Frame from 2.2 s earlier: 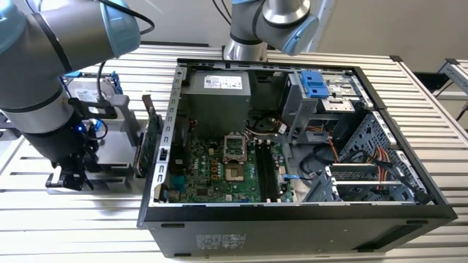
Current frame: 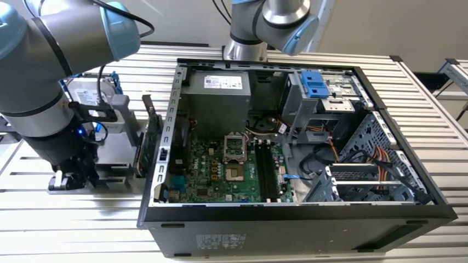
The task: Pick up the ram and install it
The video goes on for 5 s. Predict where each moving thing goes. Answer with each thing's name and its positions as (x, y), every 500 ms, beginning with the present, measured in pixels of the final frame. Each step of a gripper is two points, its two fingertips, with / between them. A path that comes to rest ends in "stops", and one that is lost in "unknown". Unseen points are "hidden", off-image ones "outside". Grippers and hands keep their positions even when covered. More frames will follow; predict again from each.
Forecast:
gripper: (97, 162)/(83, 200) (93, 183)/(93, 183) (93, 183)/(93, 183) (93, 183)/(93, 183) (93, 183)/(93, 183) (92, 182)/(92, 182) (92, 181)/(92, 181) (91, 180)/(91, 180) stops

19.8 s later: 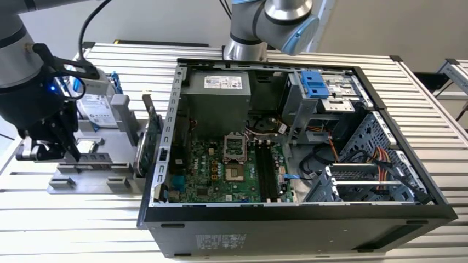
RAM stick: (73, 158) (72, 157) (72, 156) (71, 156) (71, 155) (70, 155) (69, 154) (69, 153) (68, 152) (67, 150) (65, 149)
gripper: (74, 159)/(74, 159) (74, 158)/(74, 158) (73, 158)/(73, 158) (73, 157)/(73, 157) (72, 157)/(72, 157) (72, 156)/(72, 156) (71, 155)/(71, 155) (70, 154)/(70, 154) (70, 153)/(70, 153) (69, 152)/(69, 152) (67, 150)/(67, 150)

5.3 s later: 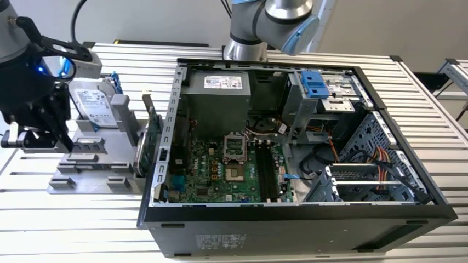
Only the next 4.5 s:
RAM stick: (64, 148) (63, 147) (62, 145) (60, 142) (58, 140) (56, 139) (55, 137) (53, 135) (52, 134) (50, 131)
gripper: (66, 149)/(66, 149) (65, 148)/(65, 148) (64, 146)/(64, 146) (62, 144)/(62, 144) (61, 142)/(61, 142) (59, 140)/(59, 140) (58, 138)/(58, 138) (57, 136)/(57, 136) (55, 135)/(55, 135) (54, 133)/(54, 133)

